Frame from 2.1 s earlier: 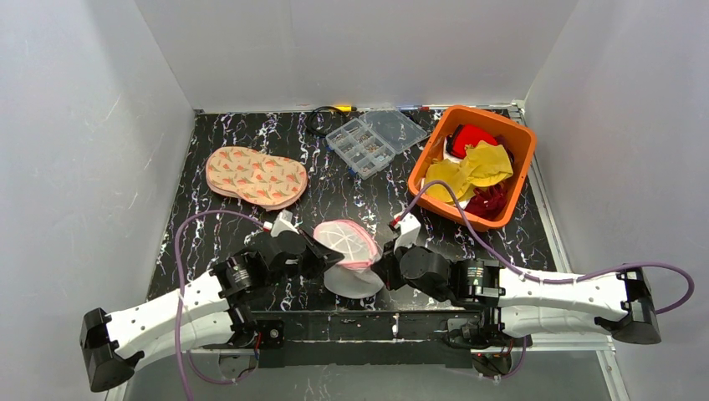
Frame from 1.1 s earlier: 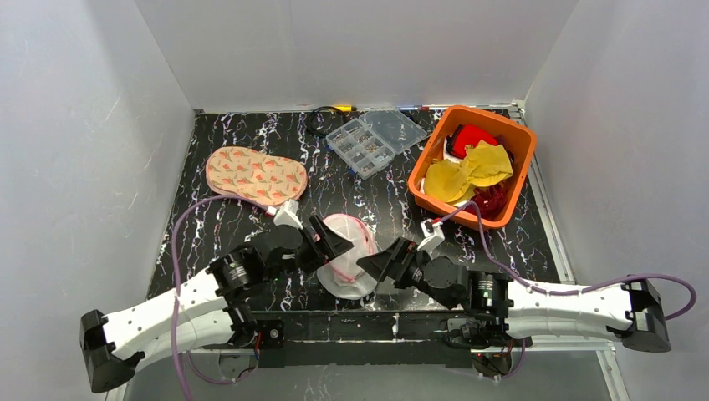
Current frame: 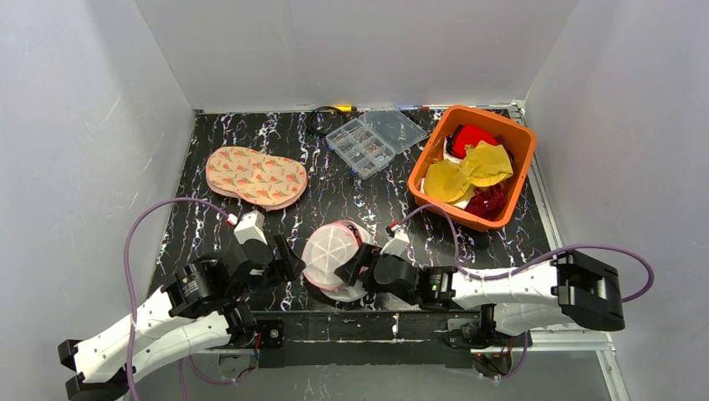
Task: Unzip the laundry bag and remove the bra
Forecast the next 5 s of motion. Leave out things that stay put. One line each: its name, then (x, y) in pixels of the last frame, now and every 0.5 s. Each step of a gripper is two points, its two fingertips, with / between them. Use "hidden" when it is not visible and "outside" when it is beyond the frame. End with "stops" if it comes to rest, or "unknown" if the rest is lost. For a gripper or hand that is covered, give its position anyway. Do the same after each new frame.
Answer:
white mesh laundry bag with pink trim: (337, 260) (335, 259) (291, 257) (324, 260) (349, 259) (349, 258) (350, 257) (354, 257) (356, 258) (359, 259) (363, 260)
robot's left gripper: (280, 269)/(304, 263) (276, 273)/(299, 266) (236, 265)/(253, 254) (246, 262)/(272, 252) (267, 267)/(294, 260) (284, 249)/(313, 248) (272, 259)/(294, 253) (265, 268)/(288, 258) (269, 266)/(293, 257) (286, 257)/(312, 250) (306, 239)/(337, 236)
robot's right gripper: (337, 269)/(358, 274) (344, 271)/(344, 271) (289, 240)/(289, 240) (370, 257)/(370, 257) (372, 256)/(388, 241) (364, 242)/(383, 229) (319, 244)/(347, 234) (321, 240)/(346, 231) (344, 237)/(352, 235) (353, 240)/(354, 240) (381, 242)/(381, 242)

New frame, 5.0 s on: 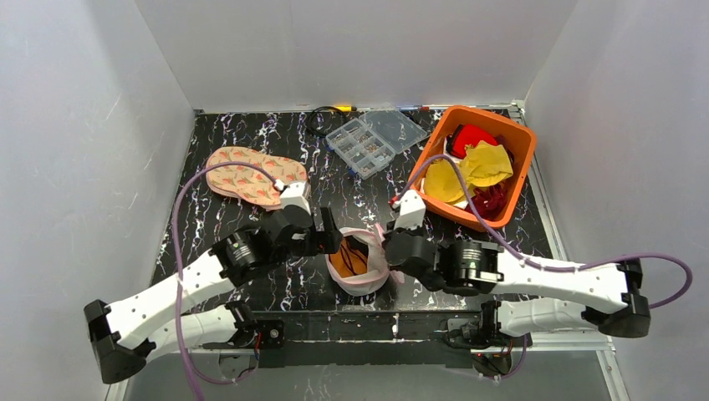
robot's left gripper: (311, 237)/(342, 236) (313, 239)/(339, 240) (323, 241)/(325, 241) (320, 246)/(322, 246) (318, 256)/(319, 256) (318, 256)/(320, 256) (324, 230)/(325, 230) (324, 258)/(326, 258) (328, 259)/(330, 259) (324, 269)/(325, 269) (324, 272)/(326, 272)
robot's right gripper: (384, 243)/(384, 243) (397, 243)/(397, 243) (418, 246)/(430, 243) (384, 242)/(407, 232) (362, 257)/(387, 250) (373, 258)/(373, 258) (381, 218)/(381, 218) (403, 254)/(403, 254) (368, 253)/(387, 245) (334, 282)/(359, 265) (339, 270)/(353, 262)

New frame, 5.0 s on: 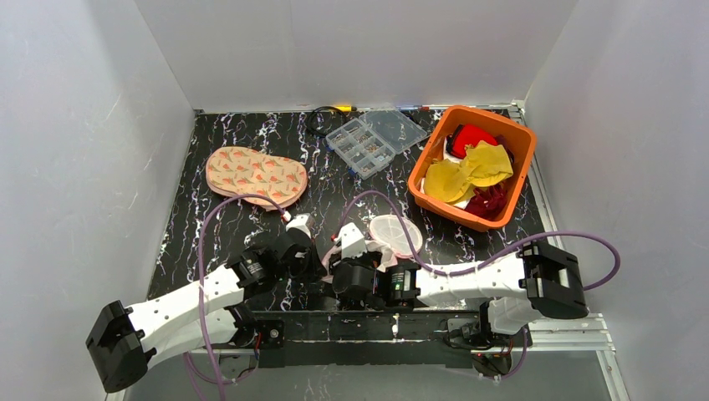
orange bra with black straps: hidden (357, 267) hidden hidden hidden hidden hidden hidden (359, 264) (355, 257) (356, 242)
robot's left gripper: (324, 271)/(326, 271) (324, 274)/(325, 274) (326, 274)/(327, 274) (326, 275)/(327, 275) (325, 276)/(327, 276) (325, 276)/(327, 276) (325, 276)/(327, 276) (326, 275)/(327, 275) (329, 267)/(331, 267) (336, 258)/(338, 258) (336, 257)/(337, 257)
robot's right gripper: (339, 269)/(353, 262) (349, 262)/(363, 255) (330, 269)/(351, 255) (347, 263)/(365, 254) (345, 260)/(369, 248) (340, 268)/(363, 253) (346, 262)/(362, 253) (352, 261)/(356, 259) (354, 255)/(354, 255) (343, 260)/(343, 260) (345, 236)/(345, 236)

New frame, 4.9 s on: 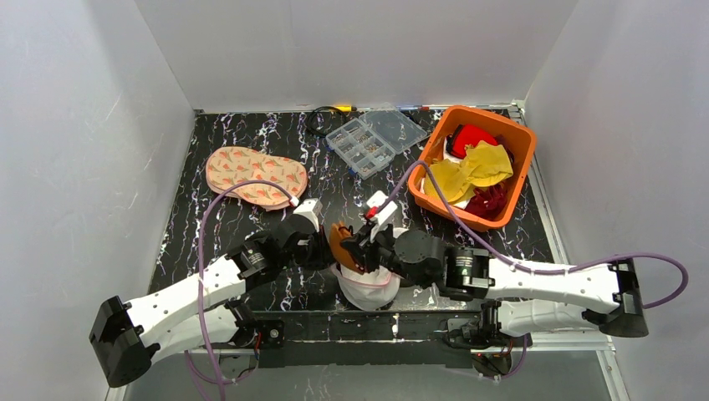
orange bra with black straps: (350, 249) (405, 189) (469, 143) hidden hidden hidden hidden (477, 161) hidden (481, 161) (481, 161)
robot's left gripper: (336, 257)/(337, 257) (331, 258)/(333, 258) (315, 248)/(341, 249) (305, 248)/(332, 246) (301, 257)/(327, 254) (296, 258)/(322, 254) (296, 259)/(322, 255) (294, 259)/(320, 254) (304, 264)/(328, 262) (324, 273)/(338, 272) (327, 282)/(328, 282)
robot's right gripper: (342, 239)/(342, 239) (403, 179)/(403, 179) (460, 138)/(460, 138) (470, 104)/(470, 104) (485, 124)/(485, 124) (491, 138)/(491, 138) (466, 148)/(485, 151) (455, 110)/(486, 122) (379, 193)/(399, 187) (358, 293)/(368, 284) (360, 301)/(377, 284)

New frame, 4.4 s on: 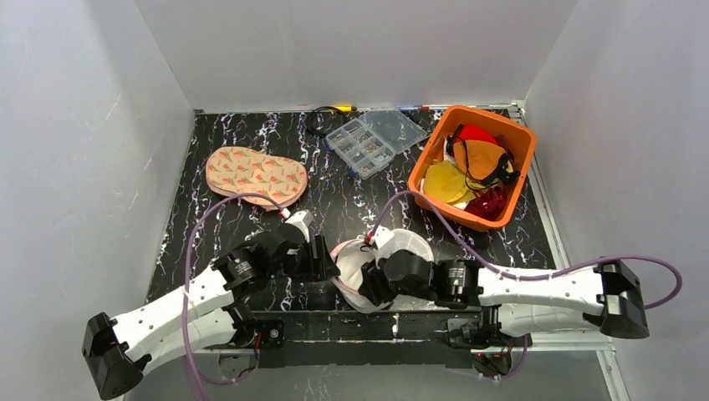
robot's left gripper: (322, 273)/(339, 272) (327, 282)/(328, 282) (325, 283)/(327, 283) (312, 268)/(331, 269) (316, 261)/(327, 263) (319, 262)/(320, 263) (324, 268)/(326, 269) stops
robot's right gripper: (359, 290)/(369, 280) (361, 304)/(377, 288) (337, 286)/(358, 269) (340, 280)/(363, 265) (342, 279)/(365, 265) (336, 277)/(362, 263) (328, 275)/(355, 265) (332, 274)/(353, 267) (351, 268)/(358, 266) (347, 271)/(370, 263) (336, 268)/(359, 259)

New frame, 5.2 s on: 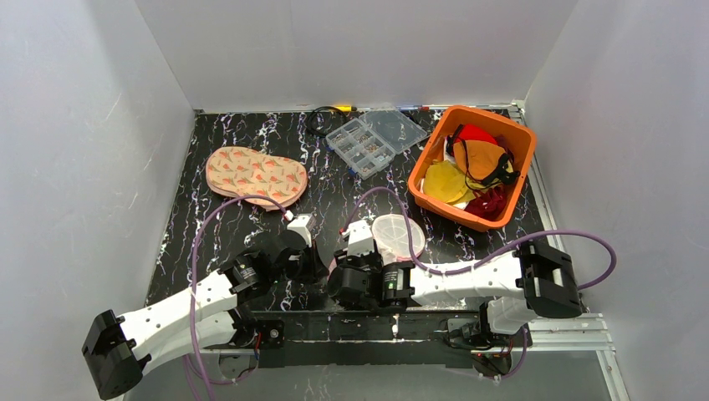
white mesh laundry bag with pink trim: (376, 261) (376, 261) (376, 261) (378, 260) (374, 264) (370, 277) (377, 277) stops
white bra with black straps: hidden hidden hidden hidden hidden (356, 260) (359, 273) (360, 277) (361, 279) (360, 276) (353, 258)
robot's right gripper: (345, 265)/(363, 259) (342, 266)/(365, 258) (342, 265)/(364, 258) (353, 267)/(356, 266) (354, 260)/(354, 260) (353, 247)/(353, 247) (358, 275)/(374, 265) (345, 283)/(370, 267) (344, 288)/(368, 273) (362, 280)/(363, 280) (355, 264)/(355, 264)

